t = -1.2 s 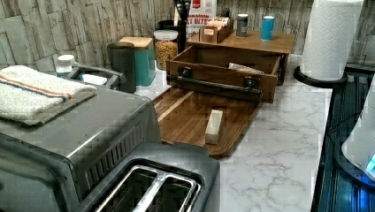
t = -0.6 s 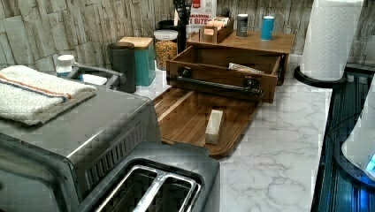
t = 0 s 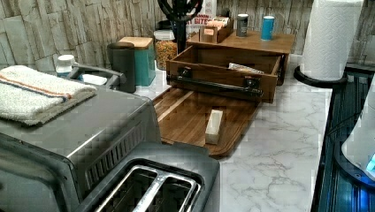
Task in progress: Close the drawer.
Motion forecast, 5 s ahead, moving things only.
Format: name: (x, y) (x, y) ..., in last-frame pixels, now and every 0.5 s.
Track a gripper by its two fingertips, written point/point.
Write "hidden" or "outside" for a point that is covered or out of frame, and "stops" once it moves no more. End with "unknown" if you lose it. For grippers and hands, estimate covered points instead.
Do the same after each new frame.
wooden drawer with metal handle: (227, 72) (227, 72) (227, 72) (227, 72) (227, 72) (227, 71) (229, 69) (232, 64) (237, 58) (239, 55) (239, 55)
black robot gripper: (179, 39)/(182, 37) (178, 55)/(181, 54) (179, 73)/(182, 72) (186, 88)/(189, 86) (193, 102)/(196, 101) (201, 101)/(204, 100) (209, 98)/(211, 97) (214, 92)/(217, 91) (219, 83)/(221, 82) (222, 76)/(224, 74) (222, 76)/(224, 74)

